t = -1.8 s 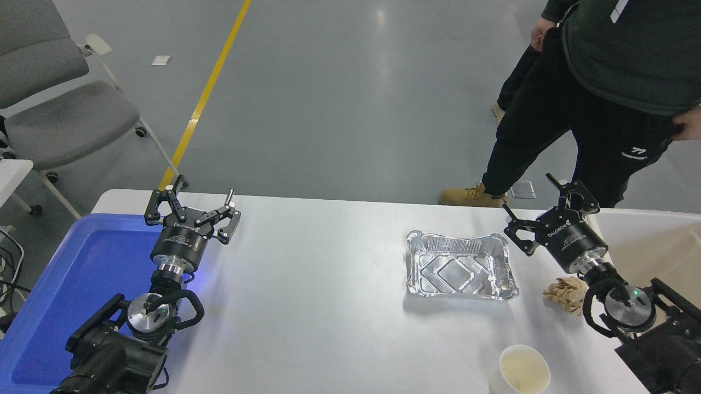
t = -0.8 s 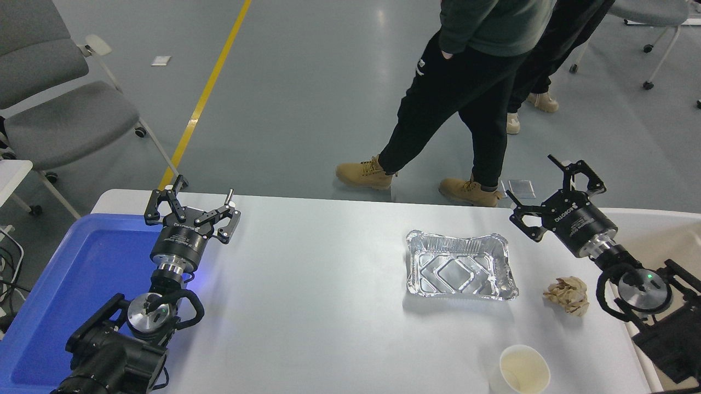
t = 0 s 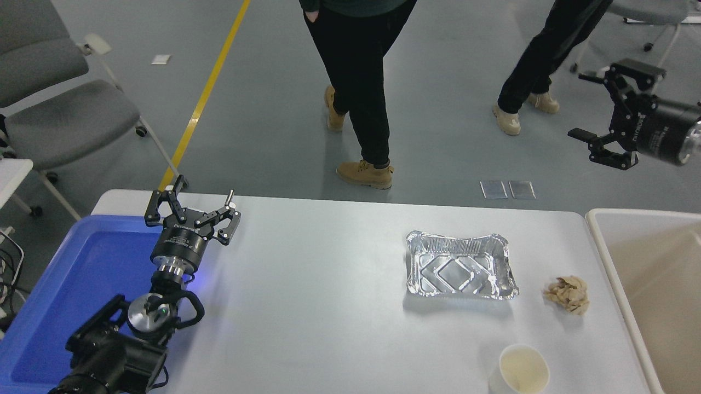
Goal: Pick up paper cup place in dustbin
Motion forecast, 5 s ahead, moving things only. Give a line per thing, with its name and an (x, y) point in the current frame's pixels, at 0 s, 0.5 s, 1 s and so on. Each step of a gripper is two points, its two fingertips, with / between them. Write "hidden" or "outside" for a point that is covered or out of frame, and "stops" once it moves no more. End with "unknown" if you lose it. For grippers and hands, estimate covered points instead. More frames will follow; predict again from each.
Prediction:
robot's right gripper: (580, 78)/(570, 130) (558, 116)/(586, 154) (567, 206)/(616, 225) (585, 240)/(646, 243) (602, 266)/(673, 270) (569, 306)/(635, 322) (540, 347)/(598, 360) (530, 368)/(582, 374) (527, 377)/(577, 382) (531, 377)/(562, 380) (546, 379)/(546, 379)

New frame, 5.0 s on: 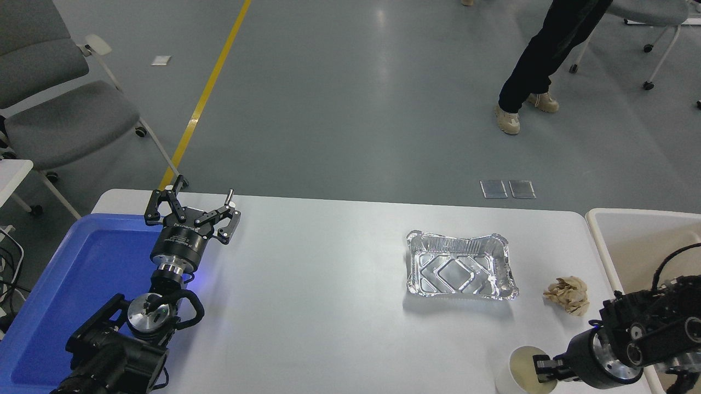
white paper cup: (526, 372) (559, 324) (601, 265) (667, 142) hidden hidden (694, 287) hidden hidden hidden hidden
robot's right gripper: (546, 379)/(546, 379) (567, 348)/(567, 348) (620, 263)/(620, 263) (693, 146)/(693, 146) outside outside outside outside (700, 238)/(696, 282) (666, 129)/(677, 173) (602, 81)/(637, 112)

